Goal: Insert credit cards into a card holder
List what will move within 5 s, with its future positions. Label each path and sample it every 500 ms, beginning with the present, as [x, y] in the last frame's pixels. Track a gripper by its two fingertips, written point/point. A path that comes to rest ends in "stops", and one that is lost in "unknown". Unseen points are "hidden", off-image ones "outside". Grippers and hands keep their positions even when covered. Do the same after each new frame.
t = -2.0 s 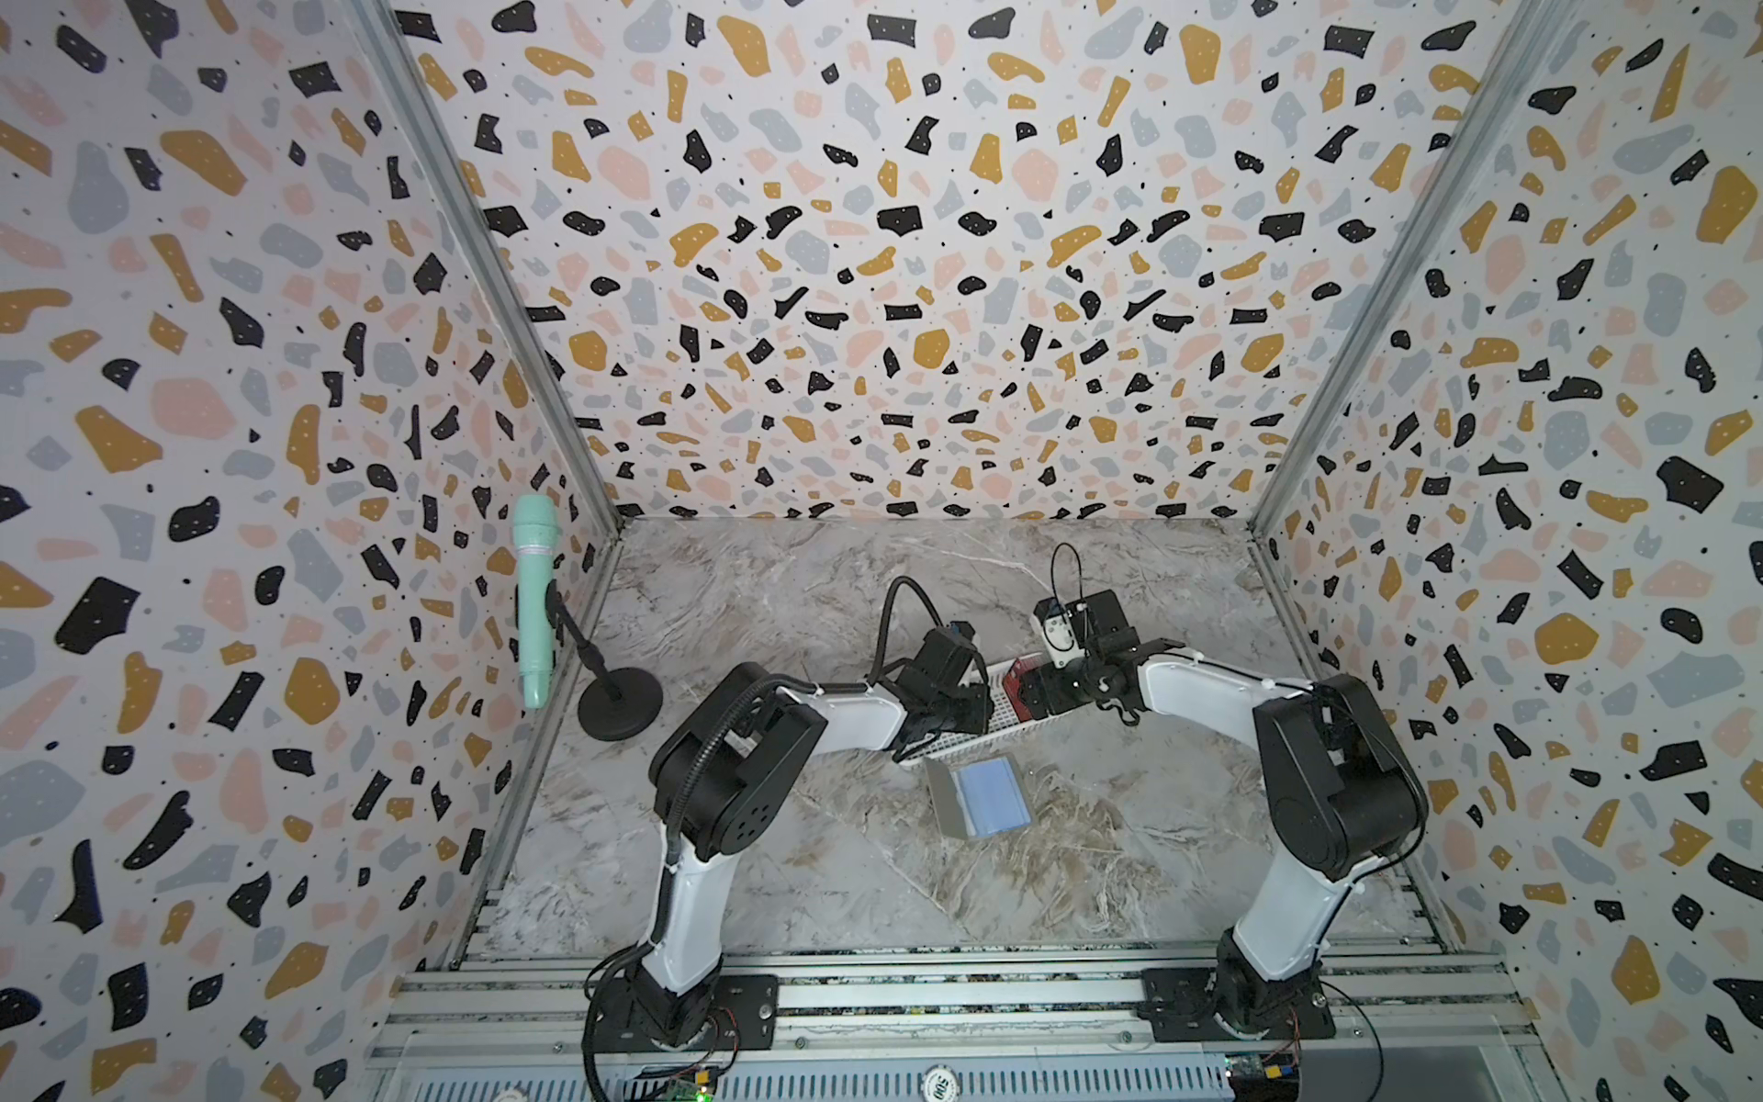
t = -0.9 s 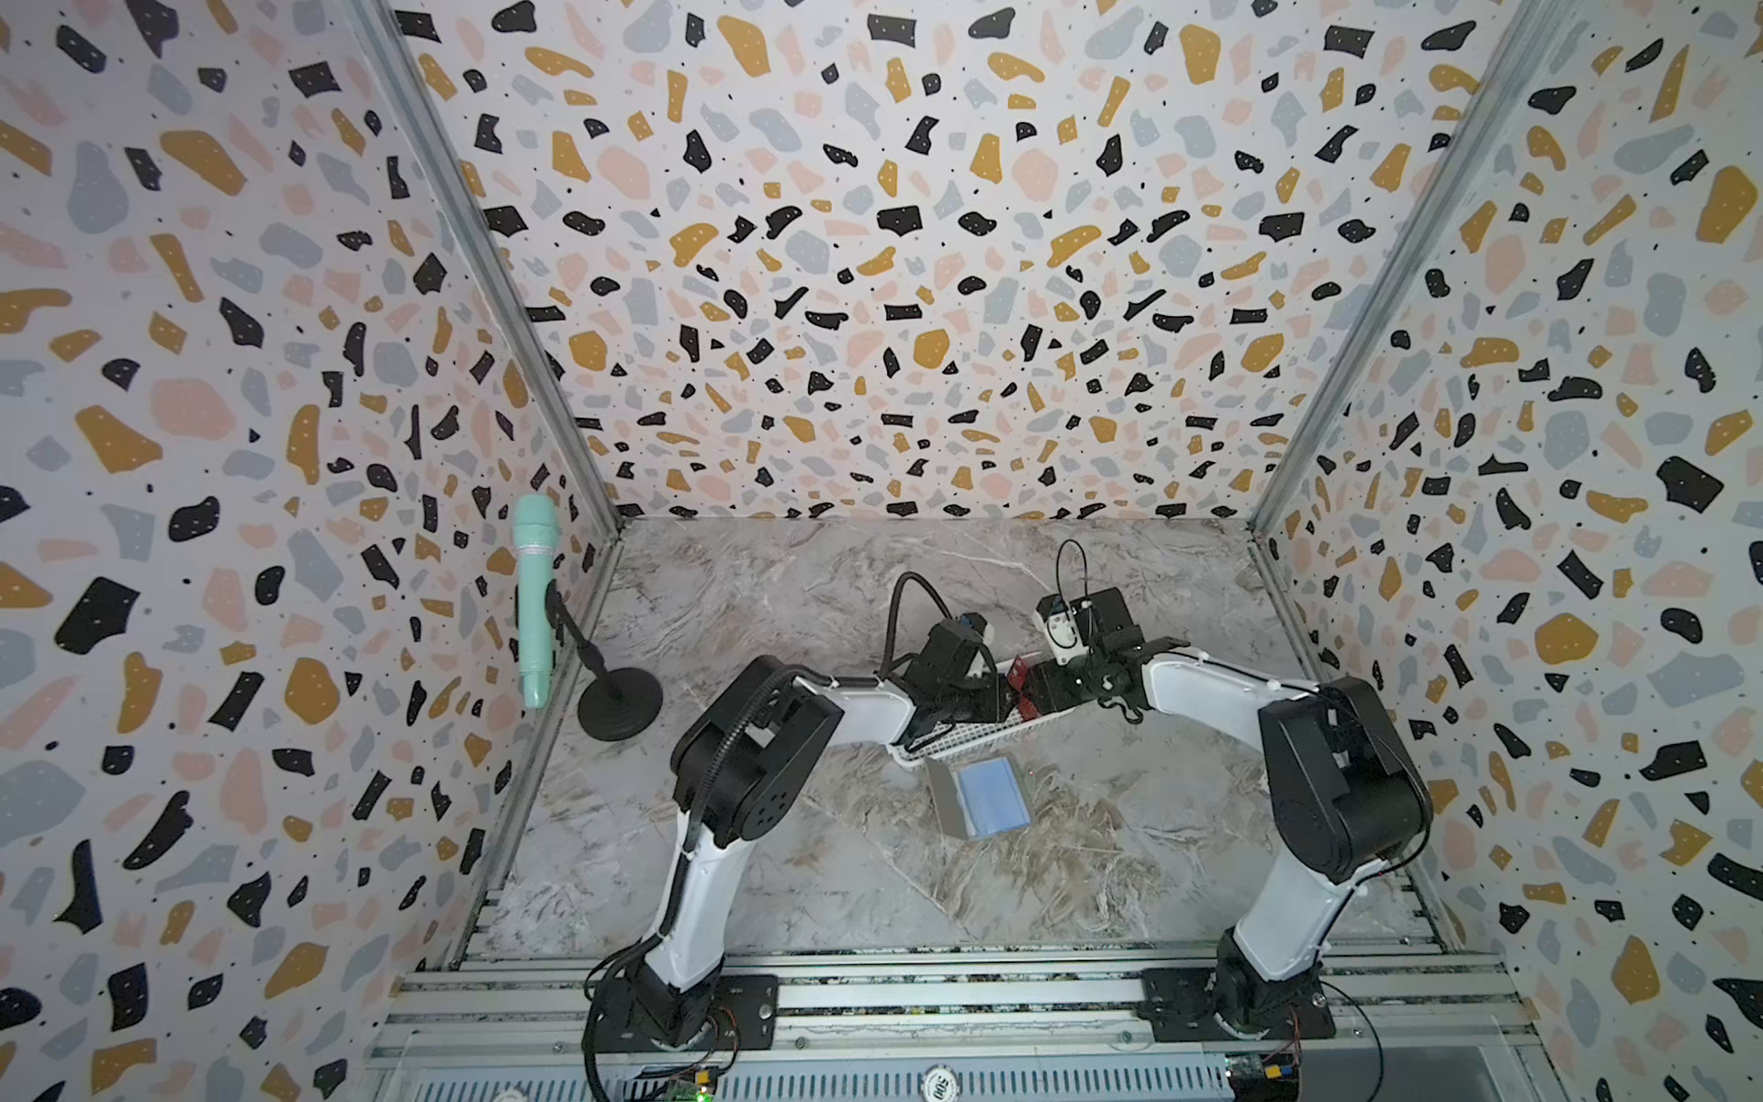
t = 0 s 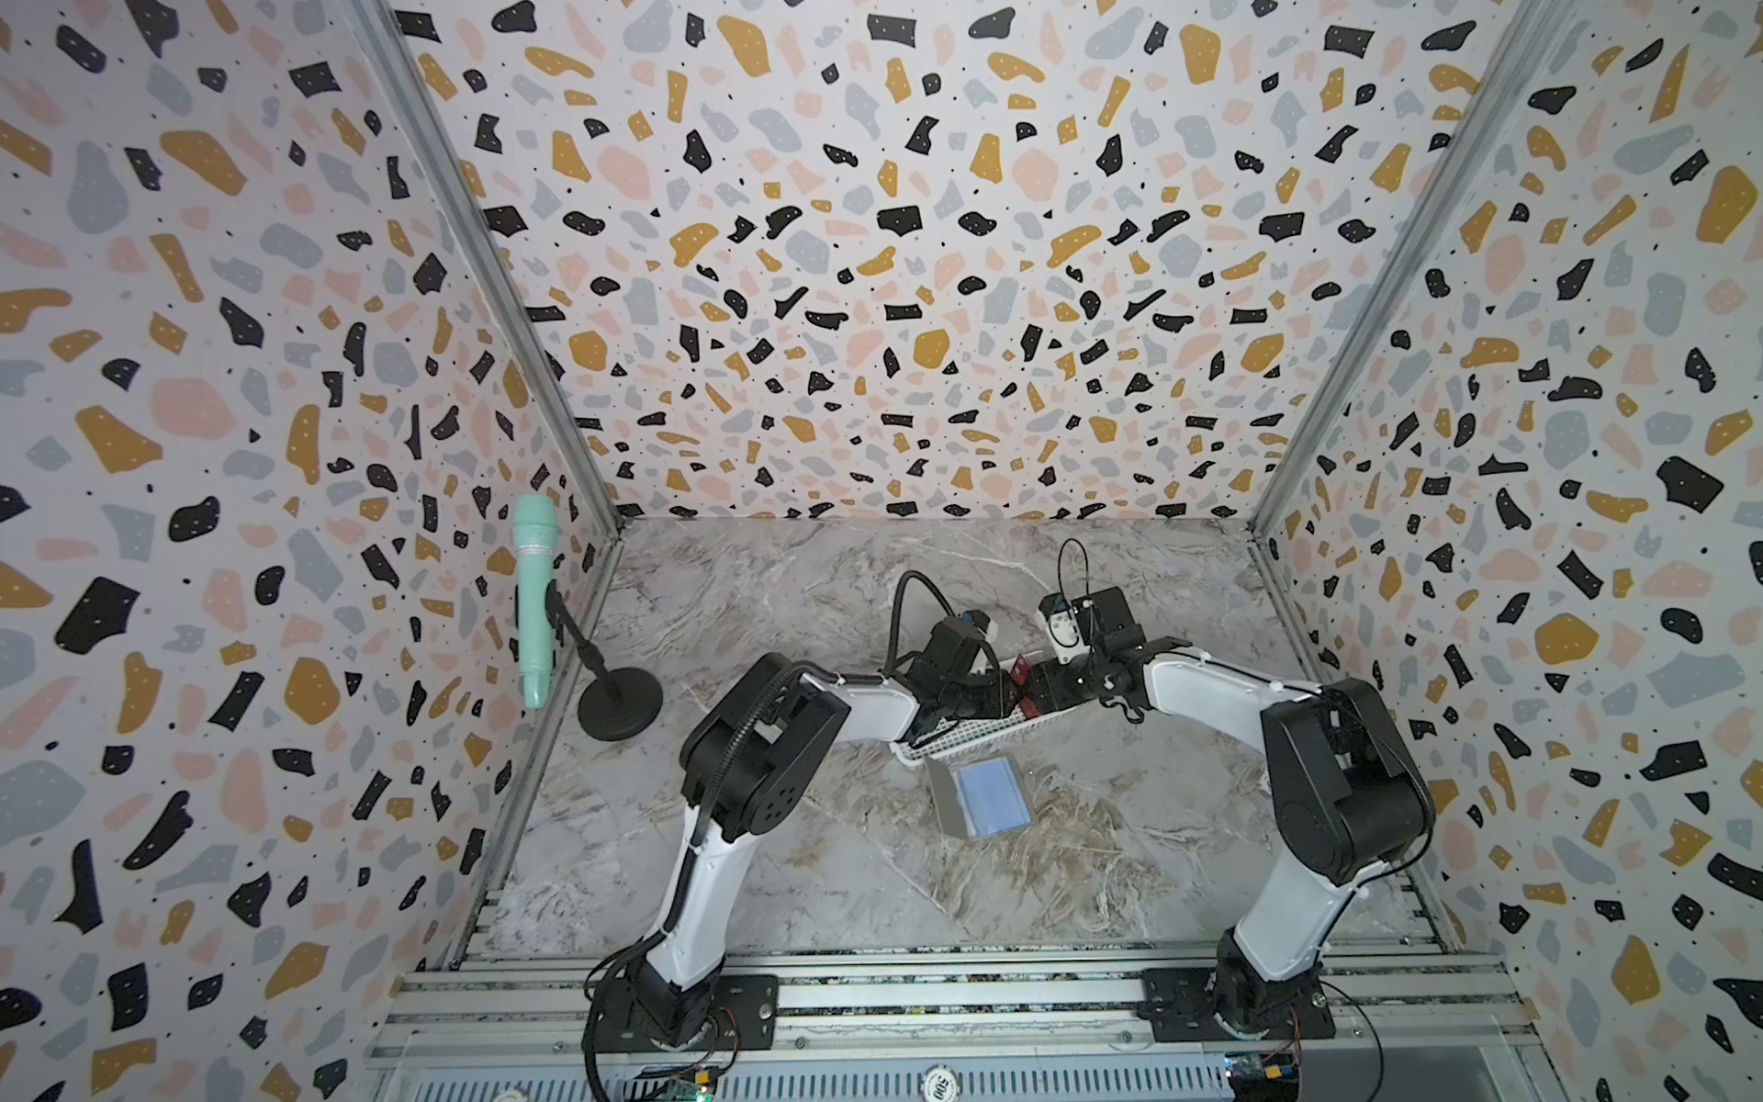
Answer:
red credit card: [1025, 689] [1027, 689] [1025, 689] [1025, 686] [1025, 683] [1027, 675] [1037, 645] [1034, 635] [1024, 633] [1019, 639] [999, 672]
left gripper: [1017, 692]/[1011, 711] [1019, 692]/[1014, 708] [1019, 692]/[1014, 708] [1019, 692]/[1014, 708] [1019, 689]/[1012, 707] [1018, 682]/[1009, 702] [1012, 660]/[1002, 684] [1011, 629]/[996, 656] [1013, 627]/[1003, 639] [1005, 639]/[1002, 645] [987, 668]/[984, 674]
right gripper: [1030, 678]/[1039, 705] [1039, 664]/[1050, 692] [1030, 678]/[1041, 705] [1033, 680]/[1041, 705] [1036, 678]/[1043, 701] [1041, 671]/[1046, 691] [1053, 651]/[1056, 659] [1053, 645]/[1056, 651] [1046, 645]/[1050, 652] [1040, 655]/[1047, 671] [1020, 709]/[1028, 726]

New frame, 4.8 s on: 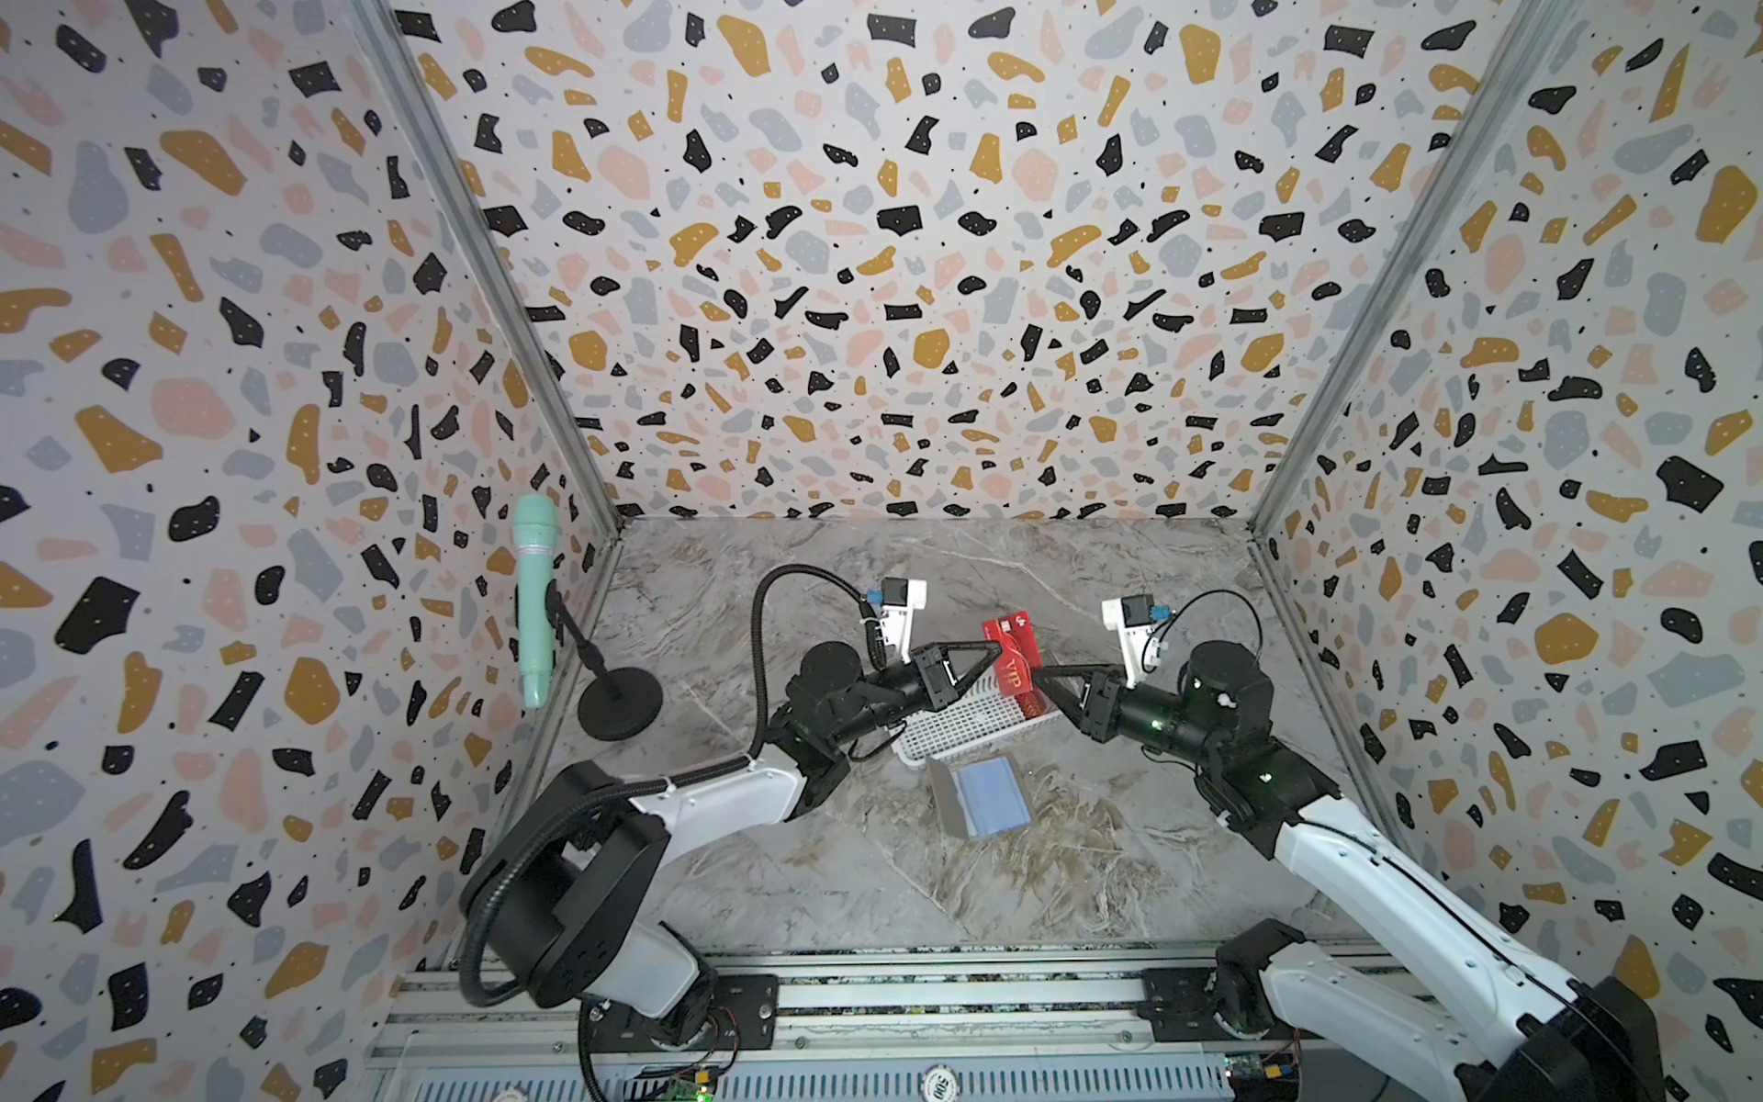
red credit card: [1014, 650] [978, 705] [973, 742] [969, 779] [963, 793] [956, 795] [949, 801] stops
grey card holder with blue sleeves: [981, 799] [981, 799] [981, 799] [981, 799] [980, 799] [975, 800] [966, 806] [964, 807] [961, 807] [953, 807] [939, 807]
left gripper: [1000, 647]/[997, 653] [967, 700]/[964, 705] [963, 735]/[962, 741] [960, 771]/[959, 776] [954, 785]/[954, 791] stops
right gripper: [1033, 669]/[1039, 686] [1000, 769]/[1011, 785] [1007, 782]/[1017, 798] [1014, 796]/[1023, 810] [1017, 804]/[1025, 817] [1015, 807]/[1023, 820] [1011, 814]/[1020, 828] [1011, 815]/[1019, 829] [1008, 820]/[1016, 834] stops

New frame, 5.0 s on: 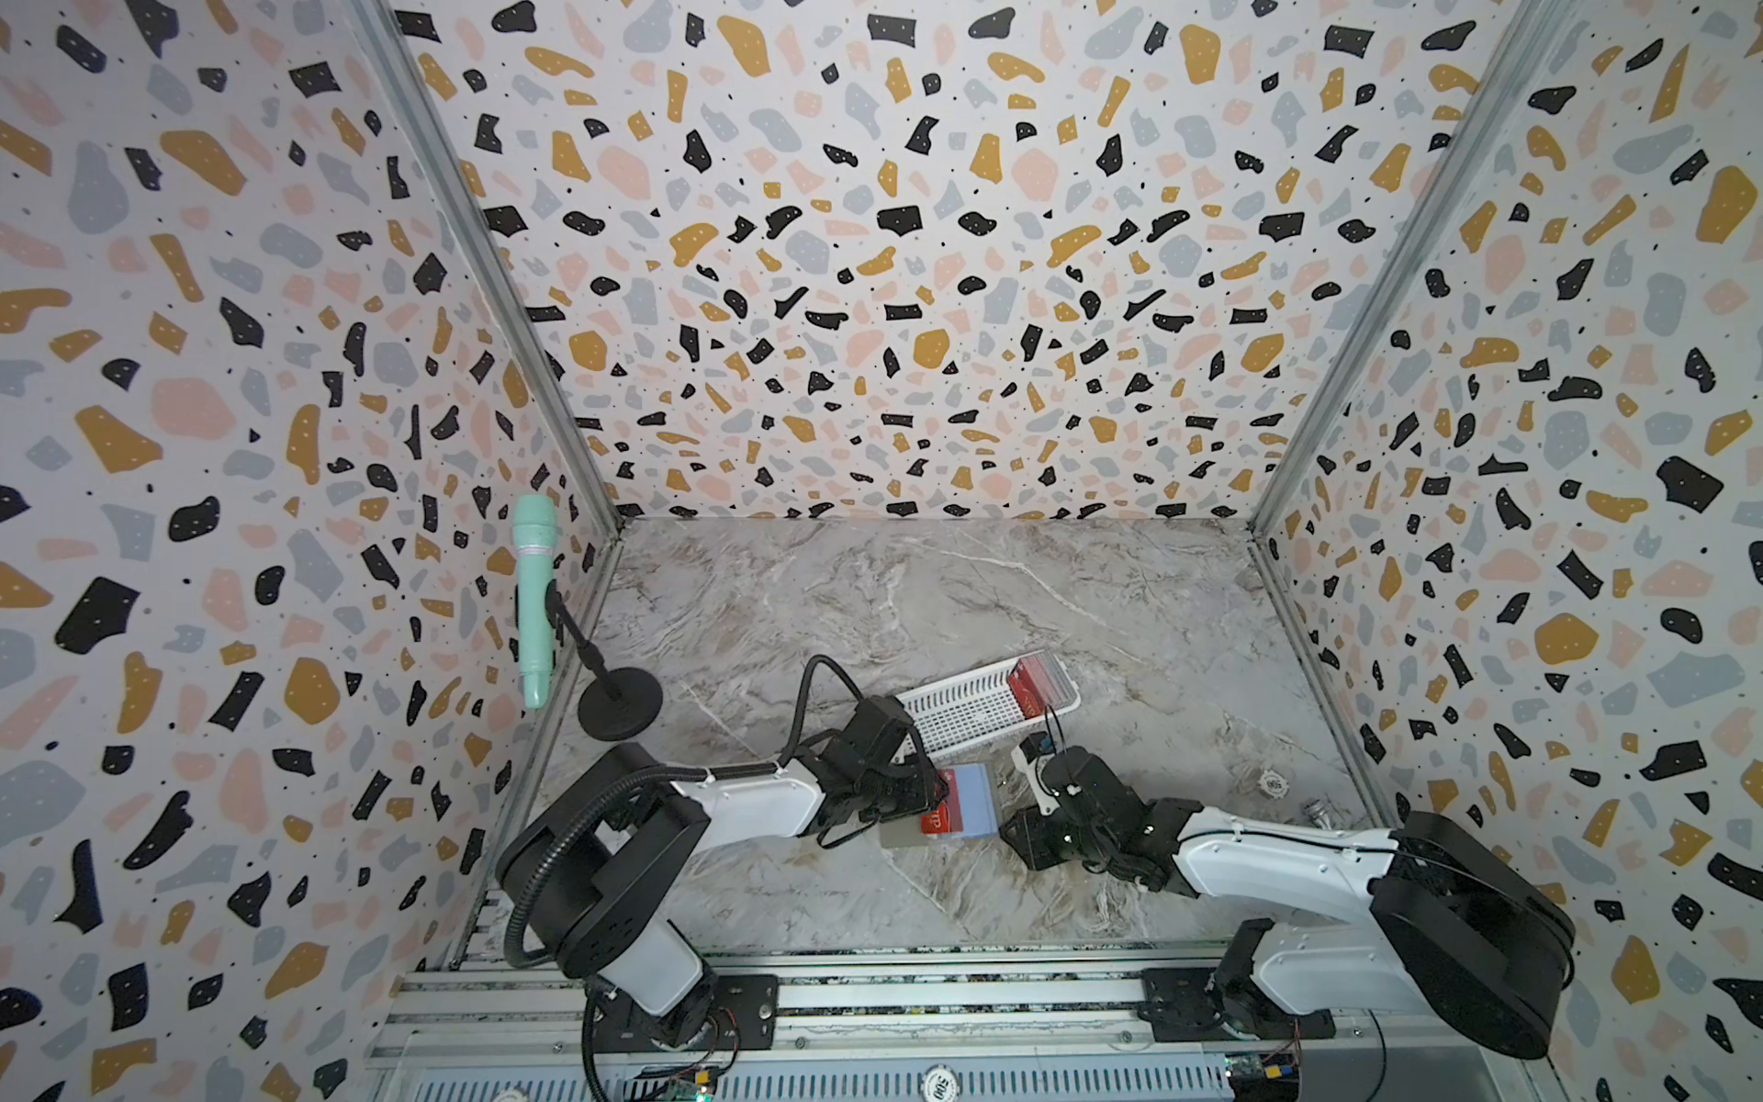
red credit card: [939, 802] [923, 802] [908, 804] [900, 804] [894, 804] [892, 804] [912, 807] [927, 810] [941, 813] [956, 815] [956, 816]
grey card holder with blue sleeves: [939, 807] [923, 807] [908, 807] [900, 807] [894, 807] [892, 807] [890, 807] [904, 813] [919, 818] [934, 824] [934, 824]
left gripper: [942, 791]/[942, 796] [923, 796]/[923, 802] [908, 798]/[908, 804] [902, 799]/[902, 804] [899, 799]/[899, 804] [898, 799]/[898, 804] [917, 799]/[915, 807] [922, 805]/[918, 815] [926, 812]/[922, 822] stops
right gripper: [997, 826]/[1005, 838] [981, 821]/[989, 832] [968, 815]/[977, 826] [955, 813]/[963, 824] [947, 813]/[955, 824] [945, 813]/[953, 824] [942, 813]/[950, 824] [956, 815]/[964, 826] [970, 816]/[978, 829] stops

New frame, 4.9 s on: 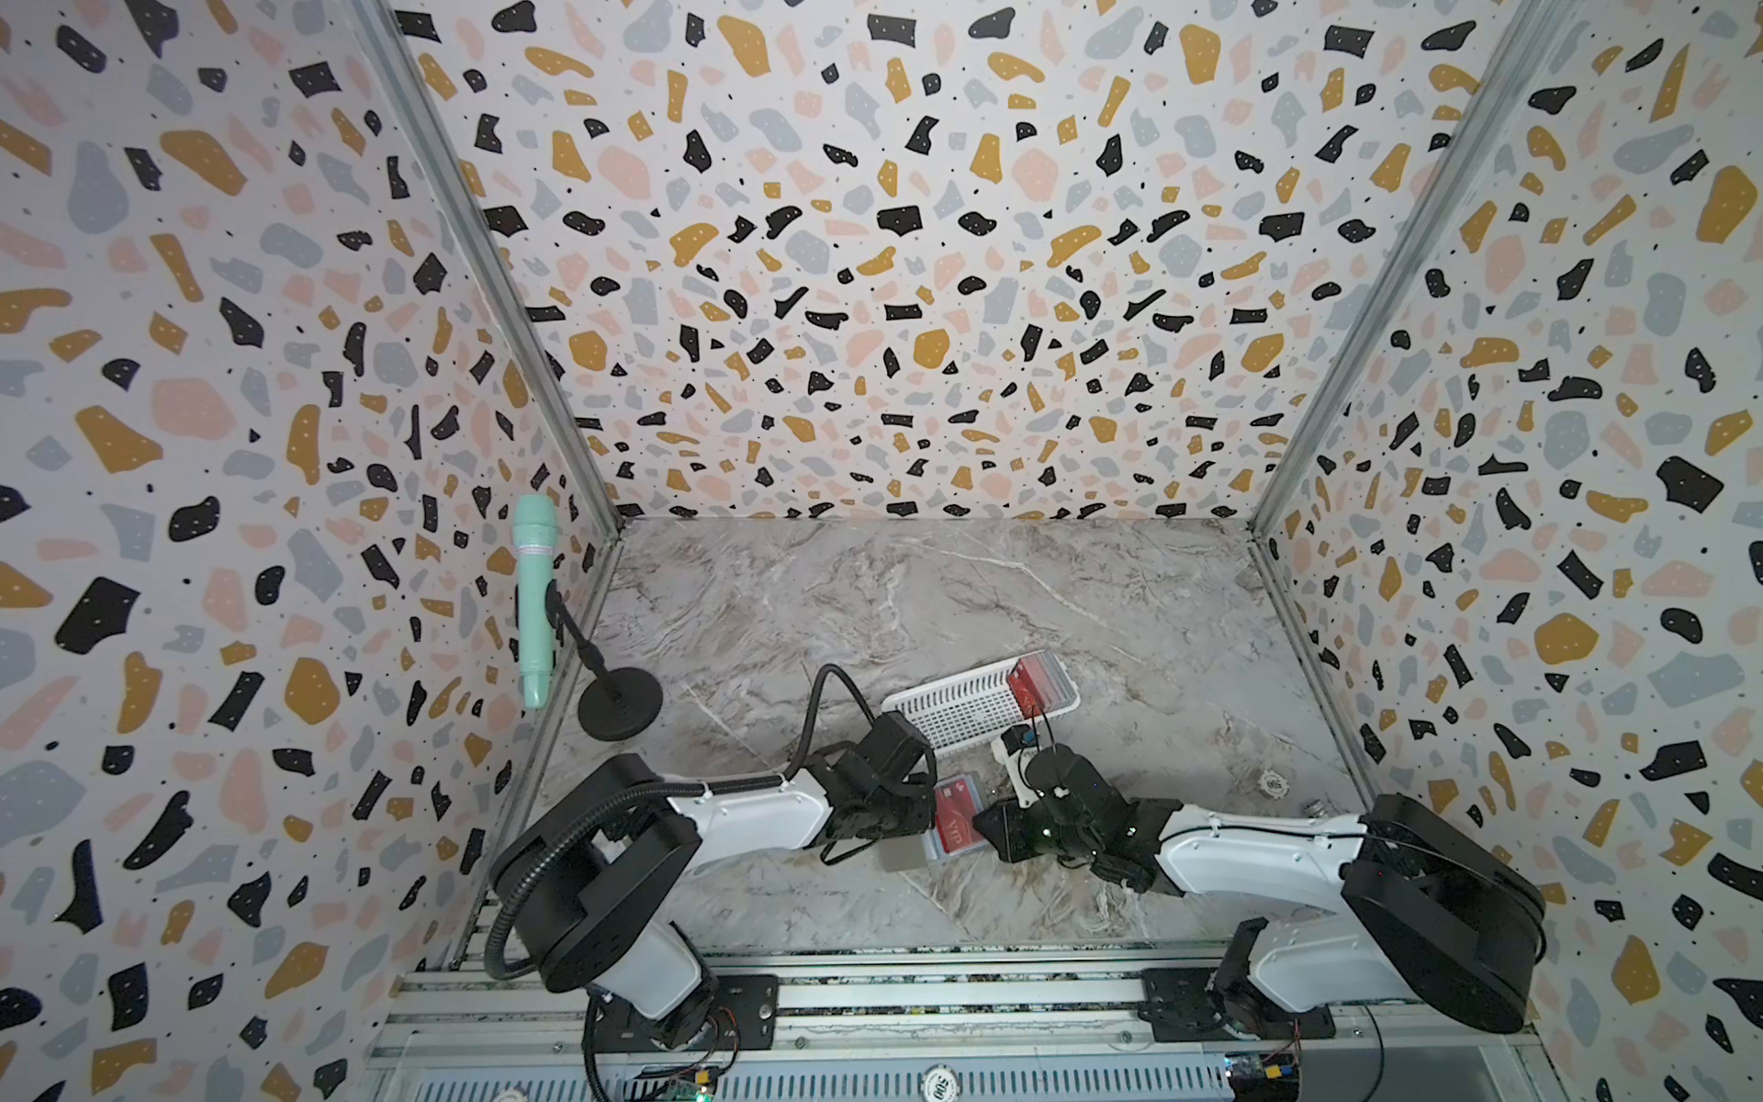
red credit card: [956, 815] [956, 818] [956, 818] [956, 818] [956, 818] [956, 818] [943, 818] [927, 820] stops
left gripper: [931, 818]/[926, 829] [931, 818]/[926, 829] [931, 818]/[926, 829] [931, 818]/[926, 829] [931, 818]/[926, 829] [931, 818]/[926, 829] [922, 774]/[917, 790] [909, 752]/[904, 772] [921, 740]/[915, 760] [959, 727]/[952, 742] [997, 714]/[989, 725]
right gripper: [972, 818]/[983, 832] [970, 822]/[981, 834] [970, 824]/[981, 835] [968, 824]/[979, 835] [967, 824]/[978, 835] [962, 819]/[974, 833] [937, 816]/[950, 832] [915, 815]/[930, 834] [932, 788]/[947, 811] [981, 734]/[993, 759] [1030, 680]/[1039, 708]

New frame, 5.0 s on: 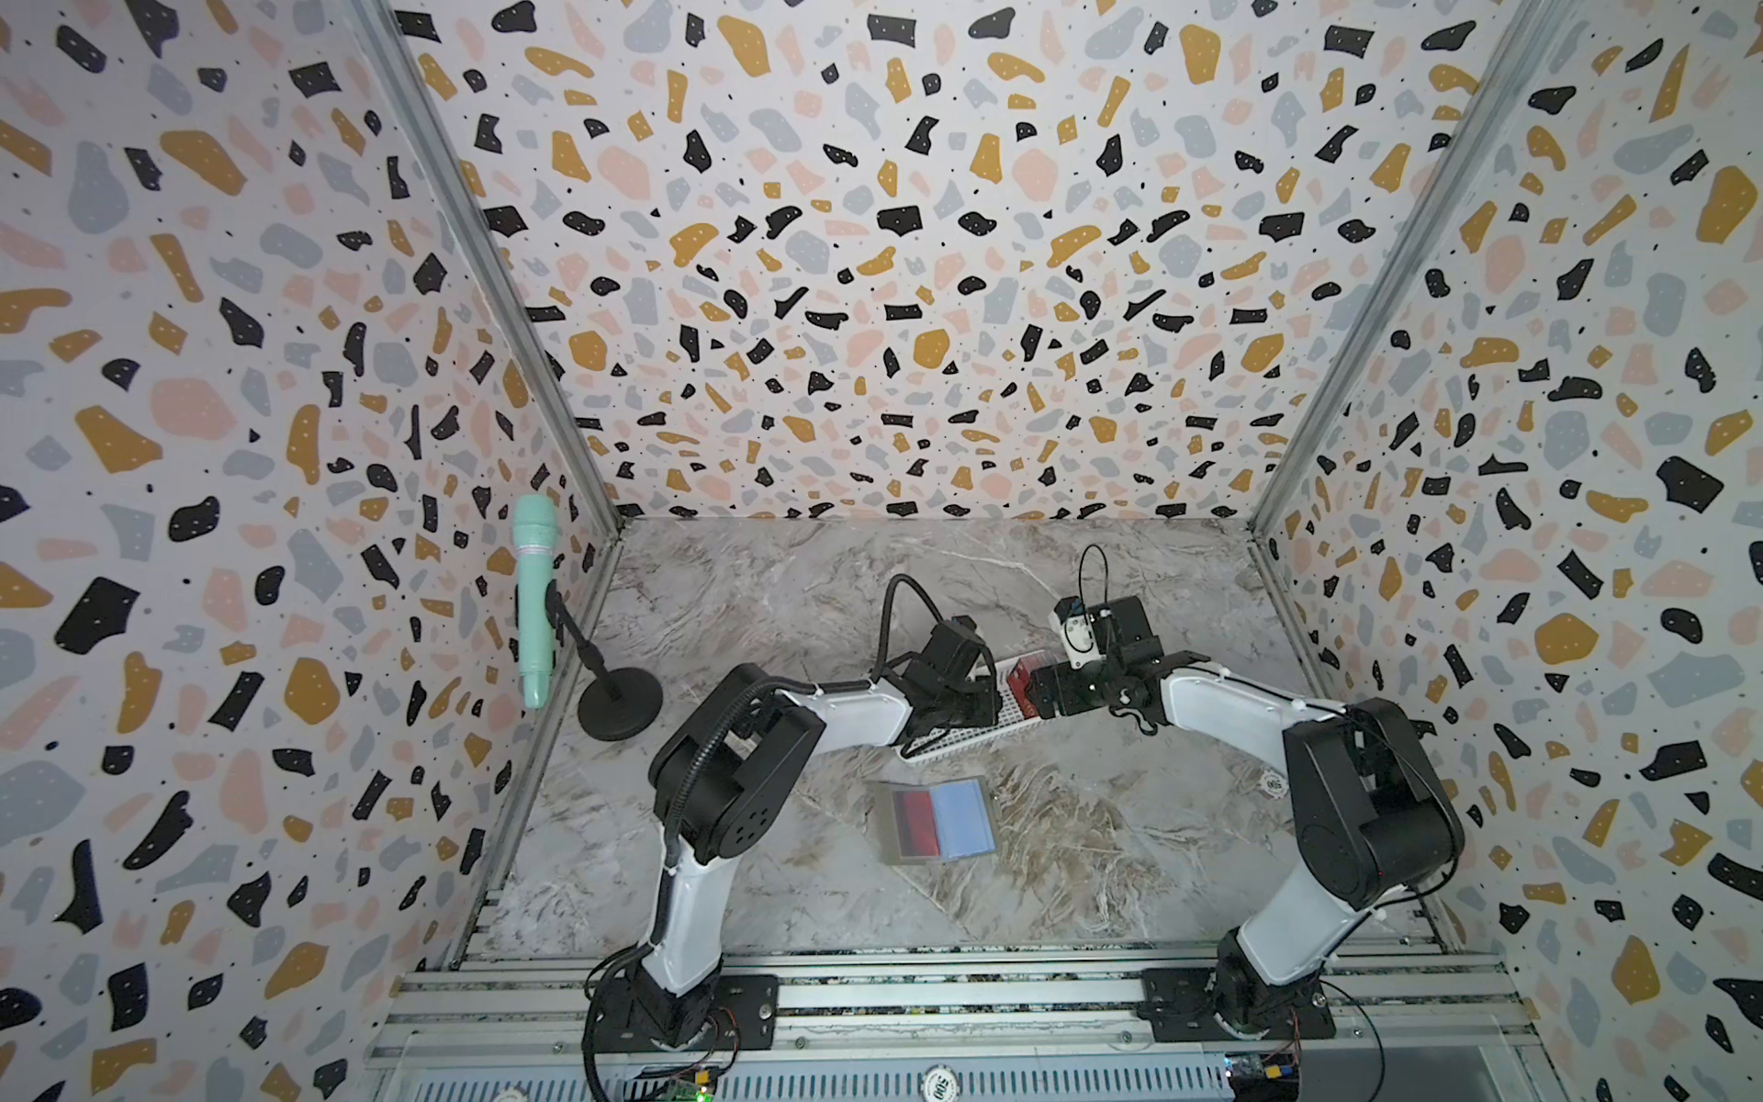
red credit card: [1025, 689] [1025, 689] [1025, 689] [1025, 689] [1025, 689] [1029, 687] [1032, 686] [1030, 685] [1034, 669] [1038, 642] [1036, 628]
left gripper: [997, 714]/[989, 725] [997, 714]/[989, 725] [997, 714]/[989, 725] [1005, 705]/[999, 718] [1016, 695]/[1010, 710] [1022, 690]/[1016, 707] [1025, 689]/[1019, 705] [1025, 689]/[1019, 705] [1024, 679]/[1015, 698] [1022, 656]/[1008, 678] [1022, 635]/[1008, 657]
right gripper: [1030, 680]/[1039, 708] [1031, 677]/[1040, 705] [1033, 674]/[1041, 701] [1035, 672]/[1043, 700] [1034, 674]/[1042, 701] [1037, 669]/[1047, 697] [1040, 669]/[1050, 696] [1040, 678]/[1047, 701] [1047, 667]/[1052, 684] [1056, 646]/[1061, 656] [1057, 636]/[1061, 642]

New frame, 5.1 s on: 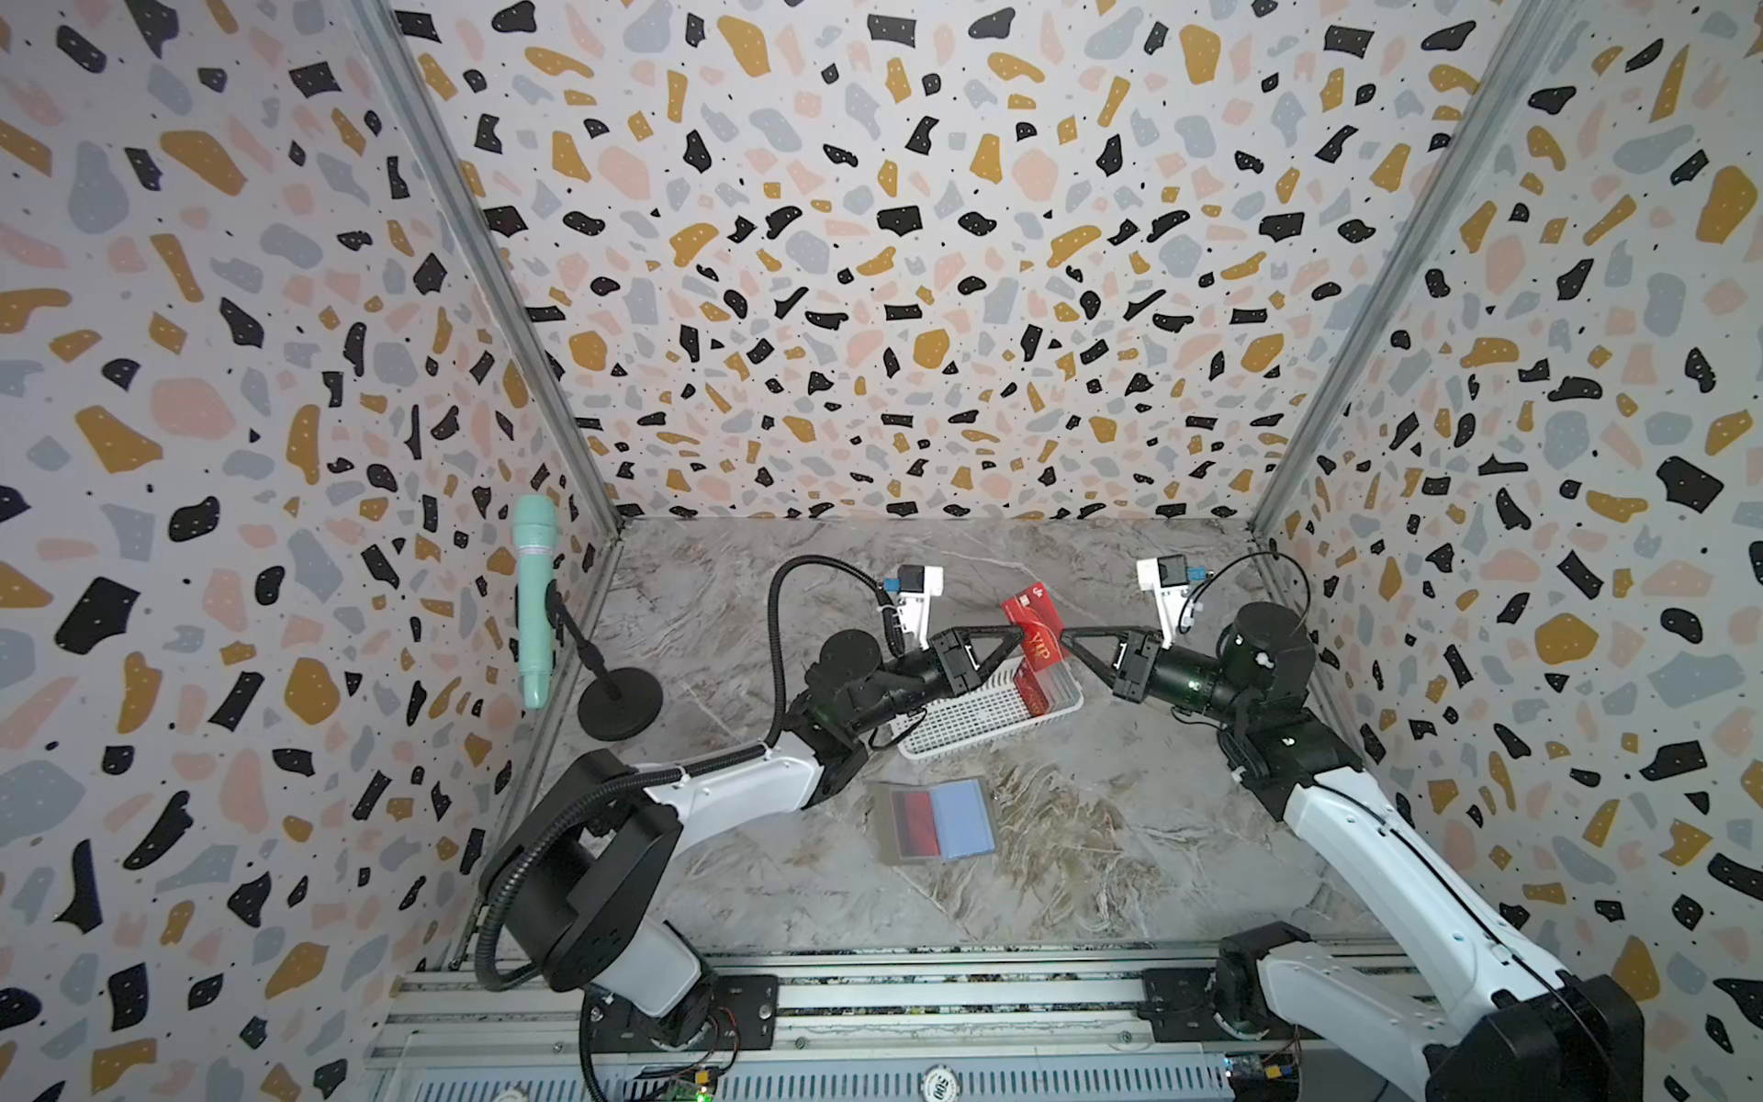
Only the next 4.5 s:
red credit card: [1036, 625] [1036, 623] [1033, 625] [1031, 630] [1002, 651] [977, 695] [955, 743] [933, 792] [920, 811] [917, 815]
left gripper: [1022, 631]/[1008, 653] [1022, 628]/[1008, 647] [1024, 630]/[1017, 641] [1023, 633]/[1019, 639] [991, 651]/[988, 659] [967, 692]/[964, 701] [945, 738]/[943, 747] [924, 784]/[922, 793] [911, 802]/[909, 811] [909, 807]/[906, 813]
right gripper: [1058, 634]/[1061, 639] [1058, 631]/[1061, 636] [1058, 635]/[1061, 641] [1056, 641]/[1063, 655] [1013, 690]/[1021, 705] [998, 734]/[1007, 748] [993, 774]/[1003, 787] [987, 813]/[998, 827] stops

